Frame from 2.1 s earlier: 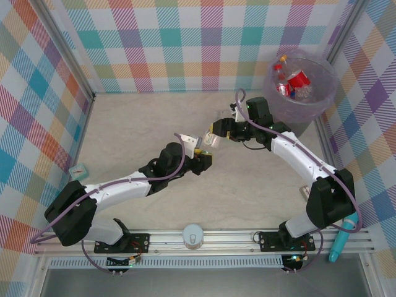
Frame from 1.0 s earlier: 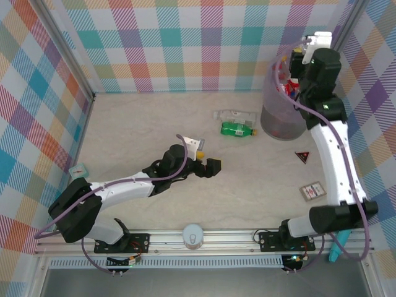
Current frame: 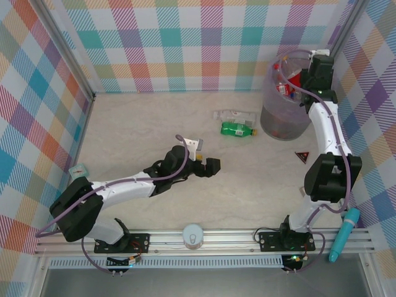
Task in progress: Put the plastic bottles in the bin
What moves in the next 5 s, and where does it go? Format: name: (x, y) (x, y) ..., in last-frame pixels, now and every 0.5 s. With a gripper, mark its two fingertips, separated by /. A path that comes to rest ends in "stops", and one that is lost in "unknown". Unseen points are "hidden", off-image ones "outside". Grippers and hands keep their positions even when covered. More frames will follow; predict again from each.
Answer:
green plastic bottle: (238, 129) (238, 129) (238, 129) (238, 129) (239, 129) (240, 129) (236, 133) (231, 140) (225, 147) (226, 144) (228, 142)
robot's left gripper: (203, 157)/(220, 162) (209, 148)/(228, 153) (212, 141)/(231, 144) (207, 137)/(222, 127) (223, 134)/(233, 121) (227, 131)/(234, 120) (227, 132)/(232, 124) (213, 141)/(220, 135) (210, 137)/(218, 133) stops
robot's right gripper: (310, 73)/(323, 73) (305, 64)/(330, 67) (303, 67)/(323, 70) (295, 91)/(318, 98) (282, 117)/(303, 124) (280, 123)/(300, 130) (281, 123)/(301, 130) (257, 135)/(275, 135) (228, 150)/(243, 145) (216, 151)/(229, 146) (217, 151)/(227, 148)

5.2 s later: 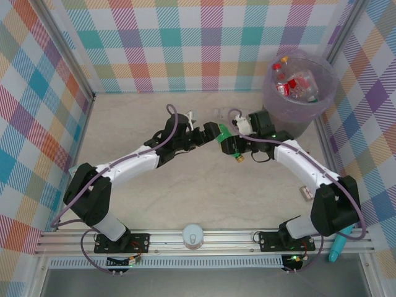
green plastic bottle: (228, 141) (301, 72) (319, 74) (318, 79) (318, 82) (320, 83) stops
robot's left gripper: (204, 138)/(219, 130) (190, 145)/(206, 138) (189, 146)/(206, 139) (190, 147)/(207, 141) (190, 148)/(207, 141) (191, 149)/(208, 142) (191, 149)/(208, 143) (189, 148)/(206, 140) (169, 151)/(186, 142) (162, 154)/(180, 146) (161, 158)/(180, 150)
robot's right gripper: (222, 146)/(233, 143) (298, 72)/(316, 73) (315, 77)/(330, 79) (310, 75)/(326, 77) (301, 79)/(324, 84) (317, 70)/(339, 74) (308, 82)/(325, 86) (287, 70)/(311, 71) (222, 105)/(240, 92) (221, 113)/(236, 100) (219, 123)/(232, 111)

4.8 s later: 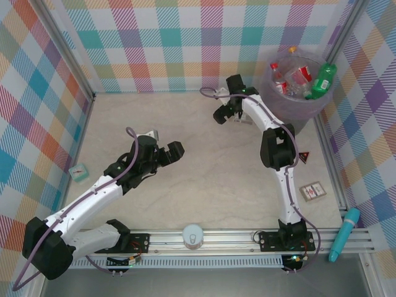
clear bottle with white cap: (236, 116) (236, 122) (235, 107) (289, 59) (291, 56) (284, 48) (279, 50) (281, 54) (282, 59) (282, 77) (277, 84)
bin with purple liner: (295, 92) (295, 92) (295, 92) (295, 92) (295, 92) (295, 92) (295, 92) (296, 94) (297, 96) (296, 100) (295, 101)
robot's right gripper: (219, 118)/(232, 106) (221, 128)/(231, 119) (219, 107)/(229, 98) (273, 46)/(292, 40) (284, 45)/(301, 42) (278, 28)/(295, 26) (273, 30)/(289, 28) (276, 40)/(293, 39) (277, 39)/(294, 37) (271, 71)/(286, 70) (270, 73)/(291, 73)

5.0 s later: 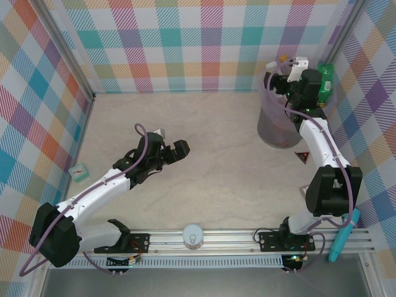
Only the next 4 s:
robot's left gripper: (168, 154)/(185, 147) (169, 154)/(187, 147) (167, 154)/(186, 147) (124, 144)/(149, 138) (102, 166)/(126, 159) (113, 157)/(134, 152) (120, 148)/(141, 144) stops
robot's right gripper: (270, 72)/(292, 72) (283, 40)/(303, 41) (264, 78)/(282, 78) (243, 123)/(266, 115) (247, 162)/(268, 156) (251, 150)/(272, 146) (257, 142)/(279, 140) (261, 144)/(282, 143) (261, 143)/(281, 143)

